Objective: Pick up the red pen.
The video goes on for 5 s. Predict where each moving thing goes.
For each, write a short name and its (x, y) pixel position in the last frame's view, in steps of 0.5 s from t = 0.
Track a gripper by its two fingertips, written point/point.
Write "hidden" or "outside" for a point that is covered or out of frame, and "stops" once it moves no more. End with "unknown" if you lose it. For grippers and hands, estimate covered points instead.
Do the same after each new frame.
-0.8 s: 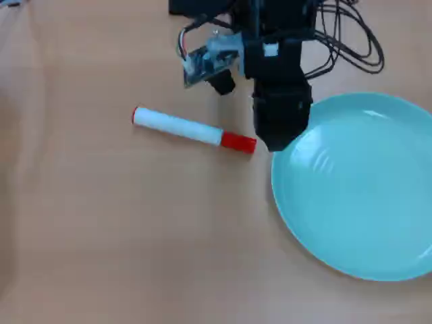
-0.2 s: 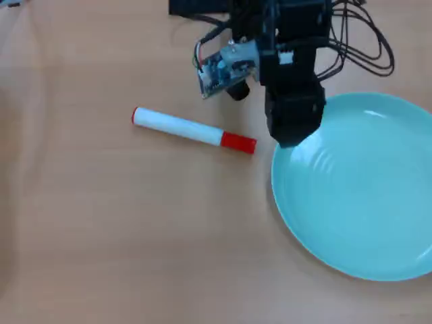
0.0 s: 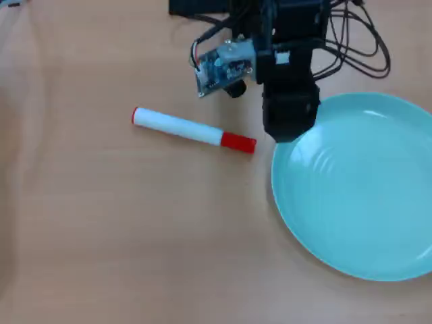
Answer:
white marker pen with red cap: (194, 130) (194, 130) (194, 130) (194, 130) (194, 130) (194, 130) (194, 130) (194, 130) (194, 127) (194, 124) (195, 120)
black robot gripper: (282, 140)/(280, 111) (220, 113)/(226, 86) (197, 103)/(203, 76) (193, 131)/(199, 103) (192, 142)/(199, 113) (192, 150)/(200, 120) (190, 151)/(198, 121) (189, 151)/(198, 122) (190, 144)/(198, 120) (192, 137)/(198, 118) (195, 130)/(200, 115)

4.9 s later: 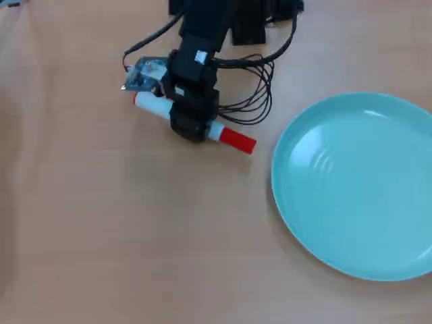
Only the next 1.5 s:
white marker pen with red cap: (194, 122) (202, 113) (211, 103) (220, 94)
black robot gripper: (193, 132)/(198, 117) (203, 124)/(207, 108) (212, 117)/(215, 100) (221, 109)/(223, 91)

